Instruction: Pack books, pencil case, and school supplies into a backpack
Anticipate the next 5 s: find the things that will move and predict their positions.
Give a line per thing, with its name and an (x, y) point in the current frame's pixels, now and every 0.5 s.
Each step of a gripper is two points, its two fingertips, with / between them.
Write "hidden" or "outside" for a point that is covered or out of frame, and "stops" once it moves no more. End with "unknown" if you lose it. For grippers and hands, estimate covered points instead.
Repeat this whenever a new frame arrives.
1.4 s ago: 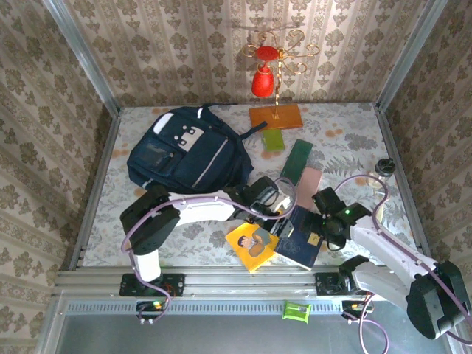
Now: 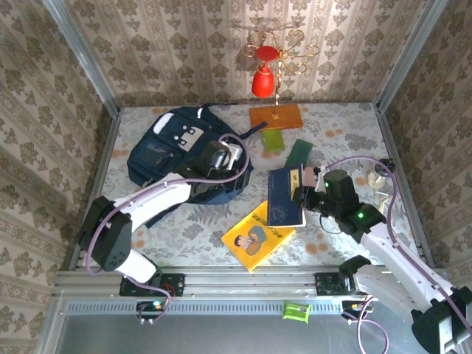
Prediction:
dark blue book: (286, 196) (274, 192) (261, 188) (237, 182) (197, 160) (181, 162) hidden hidden hidden hidden hidden
yellow picture book: (259, 235) (259, 235) (259, 235) (259, 235) (259, 235) (259, 235) (259, 235) (259, 235) (259, 235) (265, 225) (274, 208)
left gripper: (249, 173)/(244, 188) (235, 165)/(232, 176) (222, 156)/(219, 163) (212, 147)/(209, 152) (203, 137)/(201, 142) (199, 135)/(198, 140) (214, 173)/(212, 185) (228, 212)/(226, 229) (241, 230)/(239, 245) (255, 216)/(253, 230) (271, 182)/(268, 196)
right gripper: (295, 192)/(294, 198) (283, 184)/(282, 191) (271, 177)/(270, 183) (244, 169)/(244, 175) (211, 147)/(210, 153) (195, 147)/(194, 153) (223, 173)/(225, 183) (251, 200)/(256, 214) (262, 207)/(264, 220) (273, 212)/(273, 224) (284, 215)/(282, 227)

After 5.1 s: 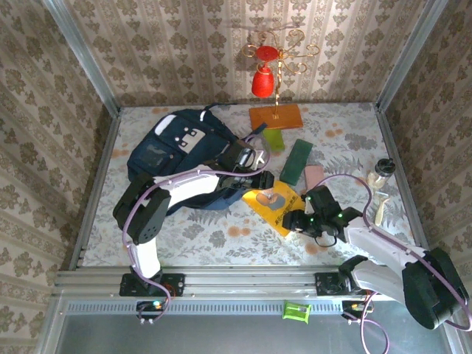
yellow picture book: (276, 205) (276, 205) (276, 206) (276, 204) (271, 195) (266, 185) (262, 177) (260, 171) (257, 164) (259, 162) (283, 160)
left gripper: (274, 176)/(271, 189) (270, 185)/(269, 198) (267, 195)/(266, 207) (263, 201)/(262, 212) (257, 191)/(255, 200) (250, 182)/(249, 188) (245, 173)/(244, 179) (241, 166)/(240, 172) (236, 159)/(235, 165) (235, 159)/(233, 167) (238, 165)/(235, 181)
right gripper: (286, 216)/(284, 227) (280, 207)/(279, 218) (275, 197)/(274, 209) (271, 189)/(272, 200) (276, 187)/(276, 196) (281, 185)/(281, 192) (279, 181)/(278, 188) (271, 176)/(271, 184) (263, 170)/(263, 181) (268, 163)/(268, 170) (291, 160)/(290, 166)

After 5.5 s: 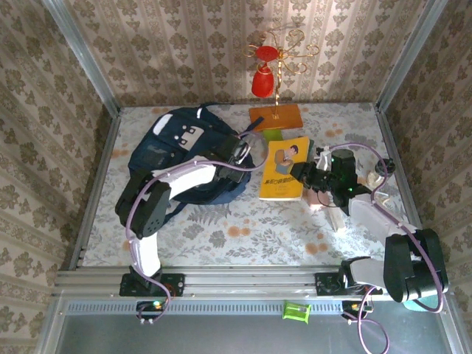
navy backpack: (190, 155) (190, 155) (190, 167) (190, 170) (189, 170) (190, 169) (191, 168) (189, 165) (196, 164) (201, 164) (201, 164)
yellow picture book: (285, 169) (285, 170) (245, 181) (212, 170) (191, 164) hidden hidden hidden hidden hidden hidden
left gripper: (243, 175)/(240, 180) (243, 174)/(240, 179) (213, 154)/(211, 160) (205, 149)/(203, 155) (203, 146)/(200, 152) (210, 154)/(208, 161) (221, 166)/(219, 173) (224, 176)/(221, 189) (230, 165)/(227, 181) (225, 167)/(222, 182) (211, 180)/(208, 194)
right gripper: (291, 168)/(291, 174) (292, 170)/(291, 176) (252, 175)/(252, 181) (216, 165)/(216, 171) (199, 161)/(198, 168) (212, 165)/(211, 175) (232, 170)/(230, 184) (244, 170)/(242, 184) (255, 167)/(254, 179) (254, 173)/(254, 186) (243, 185)/(244, 199)

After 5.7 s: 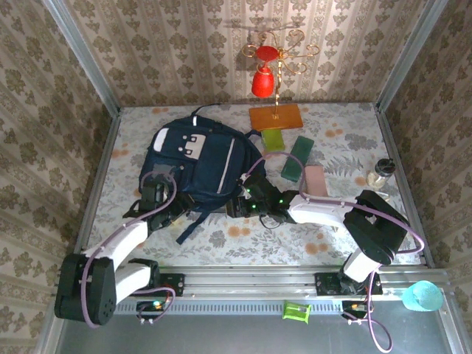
left gripper: (192, 198)/(188, 210) (190, 199)/(187, 208) (189, 199)/(186, 206) (190, 198)/(187, 204) (191, 199)/(188, 205) (192, 200)/(189, 206) (186, 197)/(183, 202) (180, 193)/(177, 199) (193, 190)/(191, 201) (226, 197)/(224, 210) (237, 200)/(234, 207)
right gripper: (228, 202)/(230, 217) (209, 212)/(212, 226) (191, 222)/(195, 236) (189, 216)/(193, 227) (194, 212)/(197, 218) (207, 213)/(210, 220) (223, 209)/(225, 220) (238, 206)/(241, 220) (246, 204)/(250, 218) (245, 201)/(248, 211) (246, 196)/(248, 205)

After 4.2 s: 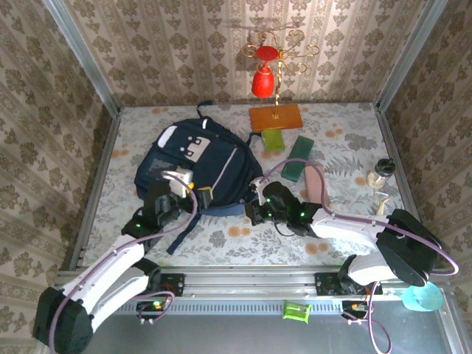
navy backpack: (199, 168) (198, 168) (200, 168) (196, 169) (192, 172) (190, 173) (190, 175) (188, 177) (188, 179) (189, 181) (190, 184)
left gripper: (210, 188)/(209, 205) (237, 204)/(233, 213) (237, 198)/(235, 204) (221, 200)/(219, 206) (227, 197)/(224, 208) (235, 195)/(231, 206) (230, 196)/(228, 203) (212, 195)/(210, 201) (212, 193)/(210, 200) (217, 191)/(215, 197) (221, 190)/(218, 196)
right gripper: (246, 204)/(249, 216) (244, 198)/(246, 207) (247, 195)/(249, 204) (248, 186)/(250, 195) (244, 187)/(246, 195) (241, 190)/(243, 198) (244, 188)/(246, 196) (242, 180)/(245, 188) (240, 179)/(242, 187) (238, 180)/(240, 189) (235, 182)/(237, 190)

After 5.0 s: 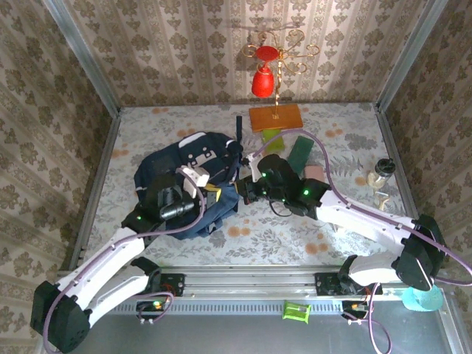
navy backpack: (190, 184) (188, 184) (195, 178) (199, 177) (198, 184) (198, 187) (198, 184) (197, 174) (194, 169) stops
left gripper: (221, 190)/(218, 196) (214, 190)/(212, 197) (205, 188)/(202, 195) (204, 192)/(202, 199) (205, 194)/(205, 204) (195, 178)/(198, 193) (194, 165)/(198, 178) (196, 147)/(200, 159) (199, 165)/(200, 179) (209, 188)/(208, 202) (212, 191)/(211, 205)
right gripper: (235, 182)/(237, 190) (237, 176)/(240, 185) (246, 167)/(248, 177) (252, 165)/(253, 173) (250, 164)/(252, 174) (244, 159)/(245, 174) (238, 175)/(238, 190) (219, 192)/(222, 206) (213, 186)/(218, 200) (222, 187)/(226, 202) (224, 188)/(227, 202)

